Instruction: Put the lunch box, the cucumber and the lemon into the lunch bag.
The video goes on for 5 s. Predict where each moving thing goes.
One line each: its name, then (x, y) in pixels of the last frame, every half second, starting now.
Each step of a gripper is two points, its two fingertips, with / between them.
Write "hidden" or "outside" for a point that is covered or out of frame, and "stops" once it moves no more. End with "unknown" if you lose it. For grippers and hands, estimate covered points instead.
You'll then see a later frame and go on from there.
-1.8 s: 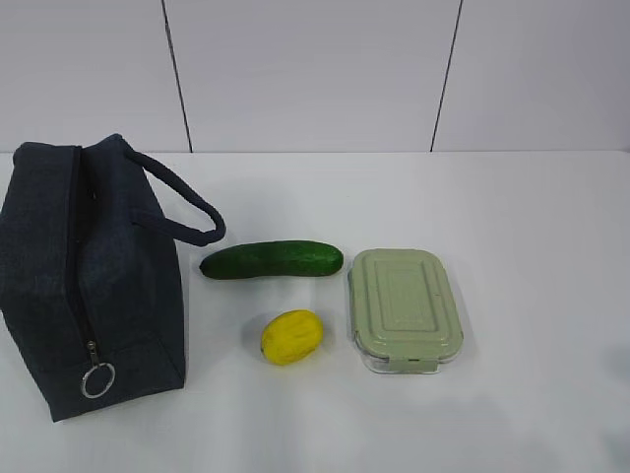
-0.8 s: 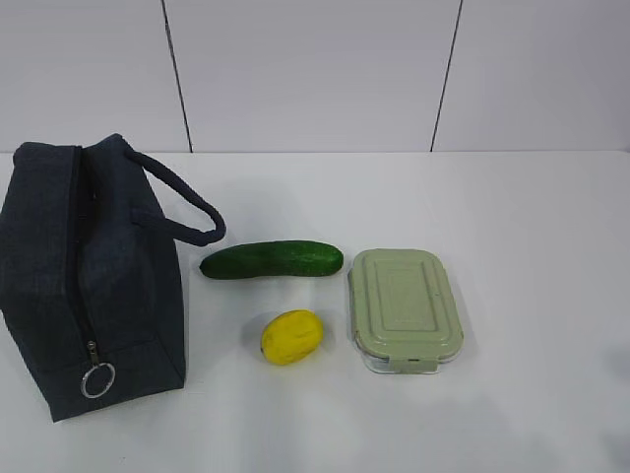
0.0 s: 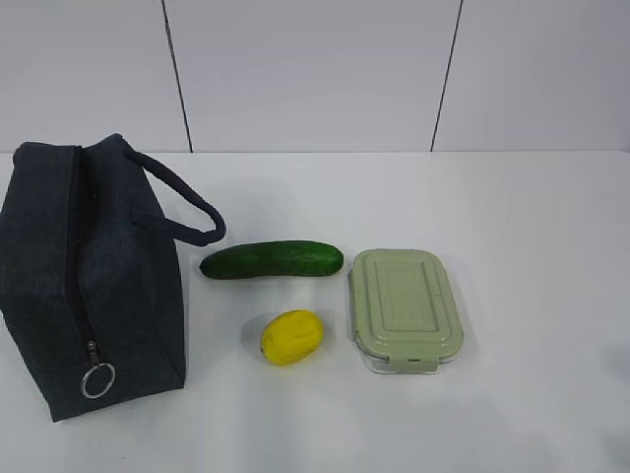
robot's right gripper: outside outside outside outside outside (612, 119)/outside (508, 215)/(534, 216) (471, 223)/(515, 227) (470, 214)/(512, 217) (449, 215)/(486, 222) (455, 222)/(492, 225)

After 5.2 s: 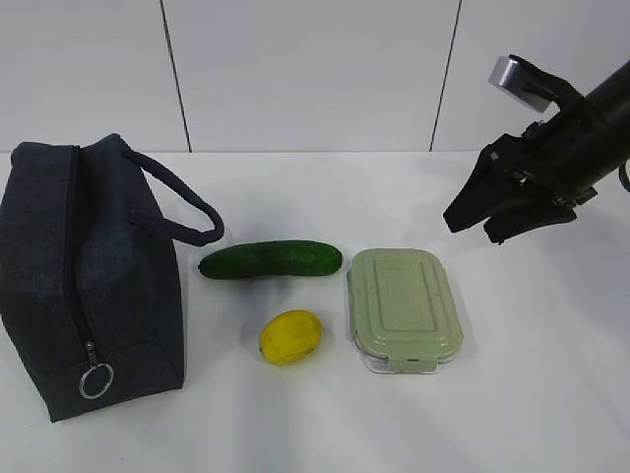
robot's right gripper: (451, 227)/(486, 234) (450, 254)/(476, 266) (440, 276)/(467, 286) (429, 284)/(452, 295) (431, 282)/(454, 293) (428, 276)/(451, 288) (424, 267)/(447, 281) (432, 282)/(455, 293) (429, 286)/(452, 298) (422, 291)/(444, 306) (420, 290)/(435, 301)

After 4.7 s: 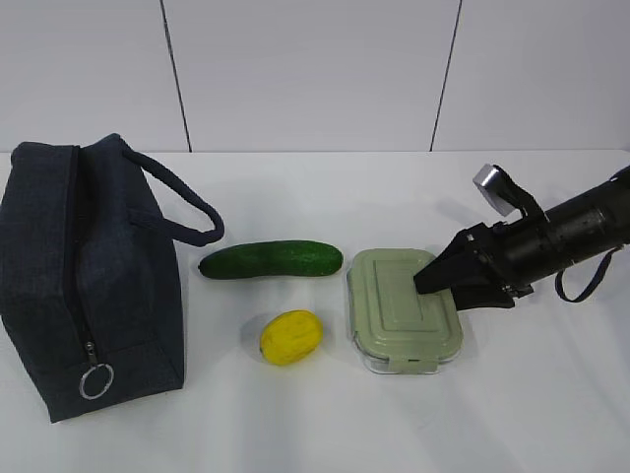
green-lidded lunch box: (405, 310) (406, 314) (406, 314) (406, 314) (405, 314) (404, 310) (405, 293) (421, 241) (425, 226) (428, 219) (430, 221)
robot's left gripper: outside outside outside outside outside outside outside outside outside outside outside/(11, 169)
robot's right gripper: (418, 289)/(439, 304) (420, 290)/(435, 300) (419, 289)/(434, 299) (419, 288)/(434, 299) (419, 288)/(433, 299) (418, 287)/(432, 298) (417, 268)/(432, 281) (435, 210)/(453, 227) (442, 186)/(461, 204) (443, 187)/(461, 205) (444, 190)/(463, 208)

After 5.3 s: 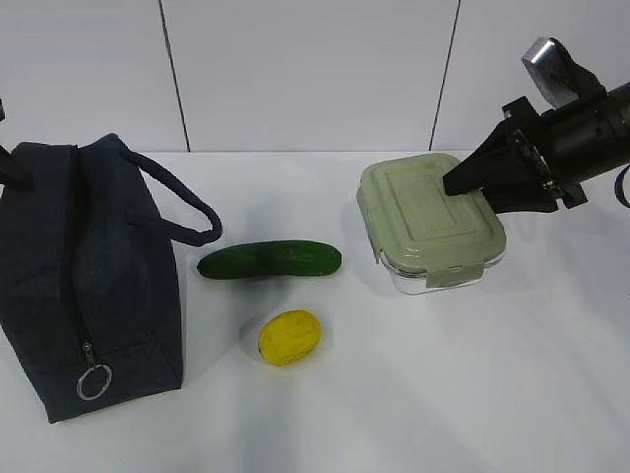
dark blue lunch bag: (93, 280) (88, 265) (89, 256) (93, 252) (97, 247) (101, 244) (102, 245) (96, 248) (100, 248) (100, 246) (127, 235)
green-lidded lunch box: (431, 222) (427, 203) (387, 184) (320, 165) (252, 146) (194, 123) (162, 123) (154, 161) (180, 164) (164, 183) (155, 184)
robot's left gripper: outside/(29, 178) (27, 192)/(27, 192) (28, 152)/(28, 152) (39, 147)/(39, 147) (66, 146)/(66, 146) (65, 142)/(65, 141) (69, 148)/(70, 148) (70, 146)/(70, 146) (86, 144)/(86, 144) (95, 139)/(95, 138) (102, 135)/(103, 135)
robot's right gripper: (444, 190)/(463, 208) (442, 185)/(461, 204) (441, 101)/(460, 127) (347, 56)/(370, 87) (273, 99)/(301, 128) (216, 80)/(248, 110) (190, 64)/(225, 94) (175, 121)/(210, 143) (196, 123)/(231, 138) (174, 144)/(212, 155) (150, 152)/(188, 165)

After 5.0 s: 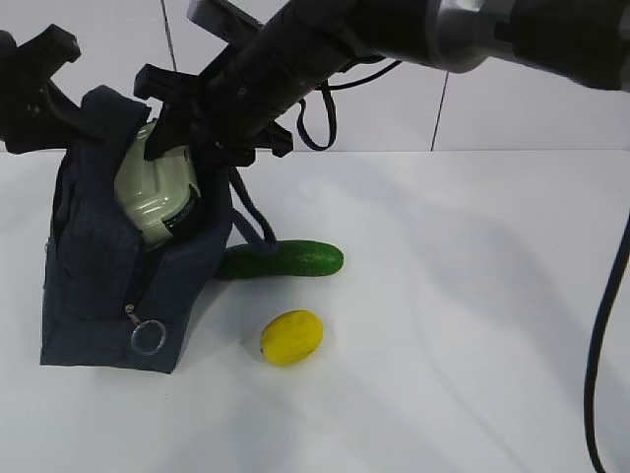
dark blue lunch bag: (129, 234) (111, 239) (105, 236) (104, 238) (96, 237) (113, 240) (122, 242) (107, 246) (98, 250) stops
green-lidded lunch box: (155, 184) (140, 175) (134, 172) (117, 184) (98, 192) (115, 215) (128, 232) hidden hidden hidden hidden
robot's left gripper: (103, 134)/(103, 134) (105, 129)/(105, 129) (103, 126)/(103, 126) (104, 124)/(104, 124) (103, 123)/(103, 122) (103, 123)/(103, 123) (102, 127)/(102, 127) (74, 141)/(74, 141) (61, 155)/(61, 155) stops
robot's right gripper: (149, 149)/(187, 162) (134, 139)/(173, 153) (127, 135)/(166, 150) (117, 160)/(155, 175) (93, 181)/(132, 195) (84, 174)/(129, 190) (79, 175)/(126, 192) (110, 116)/(157, 138) (233, 187)/(269, 184) (272, 196)/(295, 175) (286, 228)/(286, 196)

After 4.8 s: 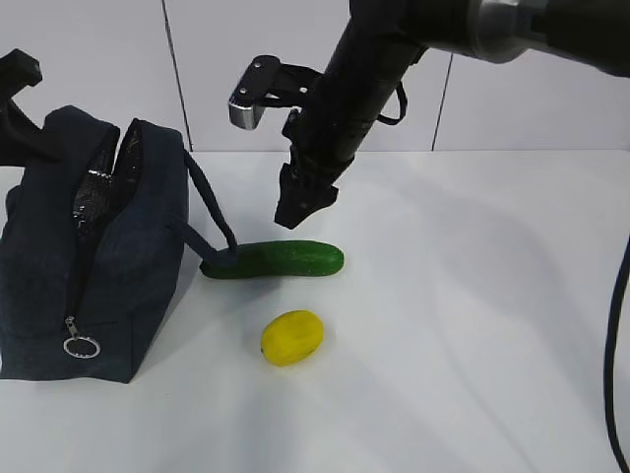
green cucumber: (272, 259) (272, 259) (272, 259) (272, 259) (272, 258) (274, 252) (321, 196) (293, 111) (235, 109) (175, 130) (138, 158)
robot's right gripper: (283, 221)/(290, 192) (284, 246)/(284, 215) (290, 253)/(292, 224) (286, 260)/(289, 232) (287, 274)/(290, 247) (286, 272)/(289, 250) (331, 211)/(333, 188) (311, 135)/(323, 120) (206, 36)/(230, 56) (177, 134)/(215, 157) (115, 133)/(156, 162)

